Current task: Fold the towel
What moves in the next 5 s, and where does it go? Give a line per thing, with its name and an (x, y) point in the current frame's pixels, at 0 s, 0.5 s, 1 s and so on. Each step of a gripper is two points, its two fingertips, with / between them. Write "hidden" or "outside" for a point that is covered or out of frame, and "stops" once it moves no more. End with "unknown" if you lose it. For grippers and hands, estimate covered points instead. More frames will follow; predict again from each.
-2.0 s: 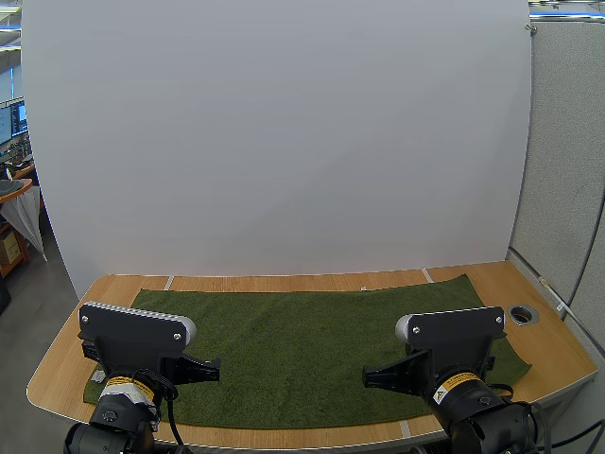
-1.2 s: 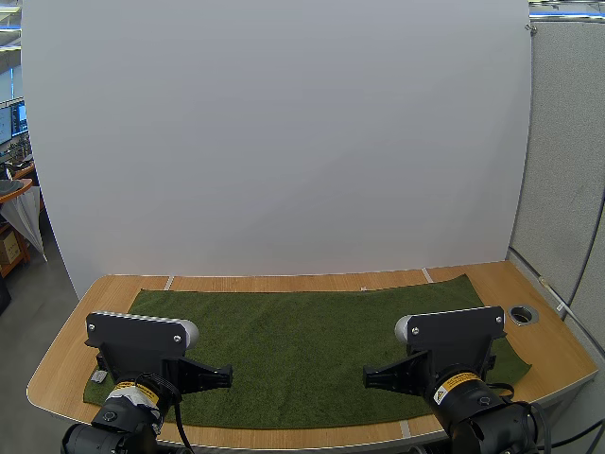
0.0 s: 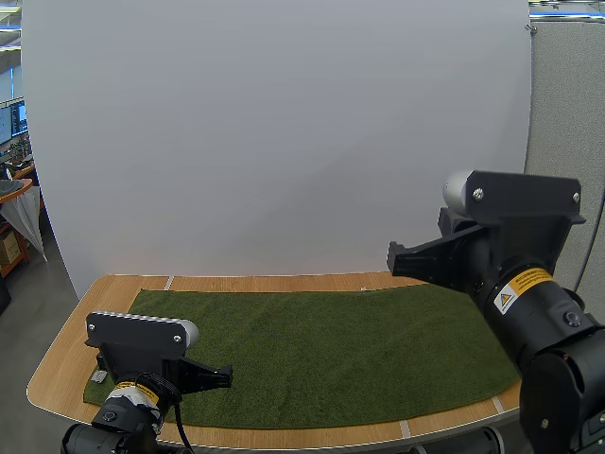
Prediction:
robot's right gripper: (444, 217)/(444, 217) (463, 183)/(492, 185) (452, 167)/(517, 171) (459, 171)/(522, 180) (449, 171)/(502, 176) (429, 173)/(473, 168) (449, 198)/(486, 197) (466, 234)/(499, 233) (474, 243)/(504, 242) (469, 263)/(496, 261) (469, 268)/(495, 265)

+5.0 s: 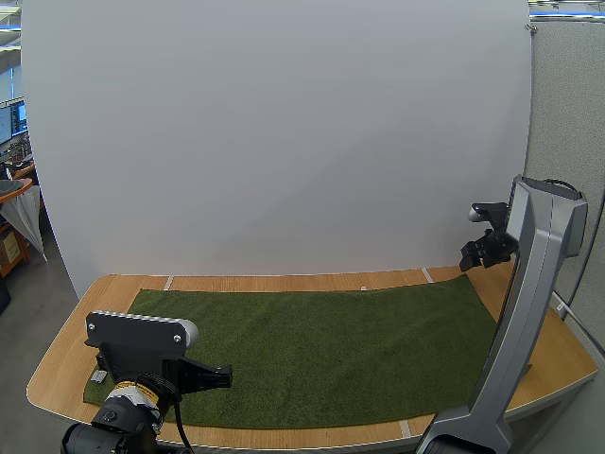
robot's right gripper: (469, 268)/(495, 265) (469, 267)/(495, 265) (466, 261)/(492, 259) (463, 275)/(487, 272) (461, 279)/(485, 277) (469, 278)/(482, 276) (476, 277)/(476, 277) (478, 261)/(478, 261) (477, 260)/(477, 260) (465, 264)/(490, 261) (461, 281)/(486, 279)

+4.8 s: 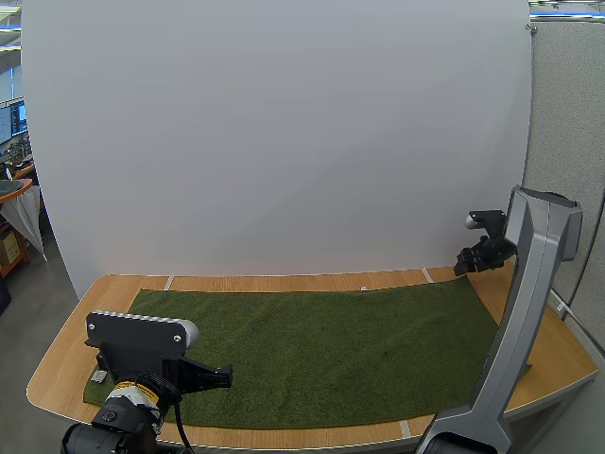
green towel: (304, 354) (304, 354) (304, 354) (304, 354) (304, 354) (304, 354) (304, 354) (304, 352) (298, 351) (285, 350) (265, 351)
robot's right gripper: (463, 275)/(487, 272) (460, 279)/(484, 277) (454, 281)/(477, 280) (458, 281)/(472, 280) (461, 280)/(473, 280) (470, 281)/(474, 281) (469, 281)/(469, 281) (457, 269)/(457, 269) (432, 236)/(432, 235) (373, 237)/(373, 237) (304, 238)/(304, 238)

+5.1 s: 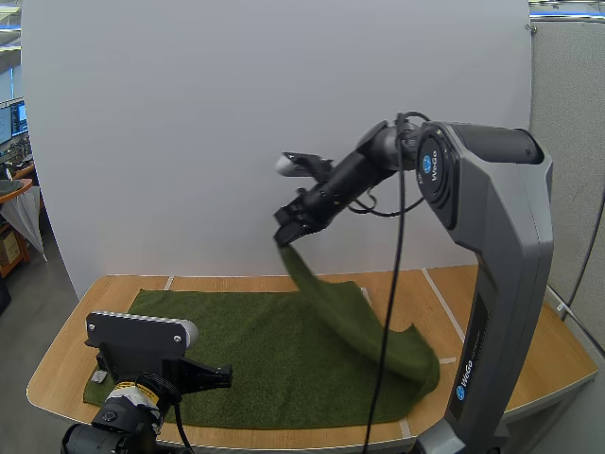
green towel: (262, 351) (238, 350) (227, 349) (221, 350) (216, 351) (210, 352) (205, 353) (202, 352) (199, 349) stops
robot's right gripper: (283, 240)/(283, 240) (222, 252)/(223, 252) (169, 254)/(169, 253) (154, 259)/(154, 259) (152, 264)/(152, 264) (135, 273)/(135, 273) (135, 274)/(135, 273) (135, 282)/(135, 282) (129, 276)/(129, 275) (124, 275)/(124, 275) (113, 286)/(136, 269)

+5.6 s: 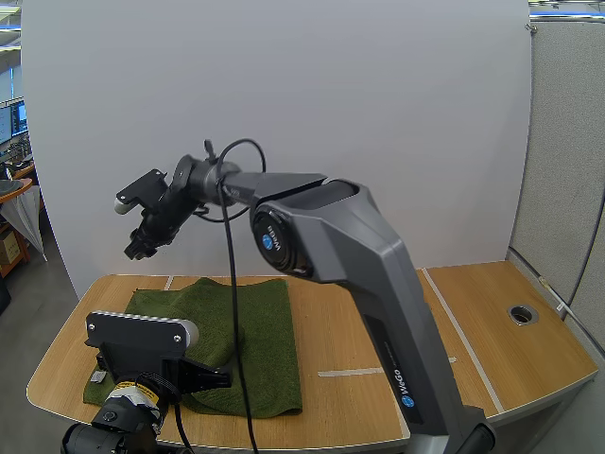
robot's left gripper: (181, 335)/(181, 335) (181, 335)/(181, 335) (181, 335)/(181, 335) (179, 335)/(179, 335) (149, 259)/(149, 259) (137, 280)/(137, 280) (179, 293)/(179, 293) (228, 303)/(228, 303) (230, 300)/(260, 314) (230, 317)/(258, 331) (230, 323)/(257, 336)
robot's right gripper: (130, 255)/(148, 241) (157, 243)/(157, 243) (176, 242)/(176, 242) (233, 189)/(233, 189) (309, 155)/(309, 155) (347, 155)/(347, 155) (376, 138)/(376, 138) (395, 160)/(395, 160) (403, 220)/(403, 220) stops

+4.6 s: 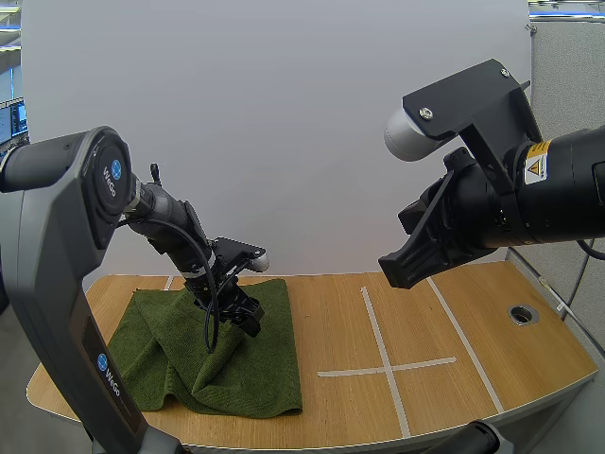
robot's left gripper: (230, 317)/(257, 331) (230, 323)/(256, 336) (237, 326)/(250, 332) (240, 329)/(247, 332) (218, 318)/(218, 318) (183, 319)/(183, 320) (138, 332)/(139, 332) (95, 342)/(95, 343) (77, 349)/(77, 349) (70, 344)/(71, 344) (70, 349)/(70, 349)

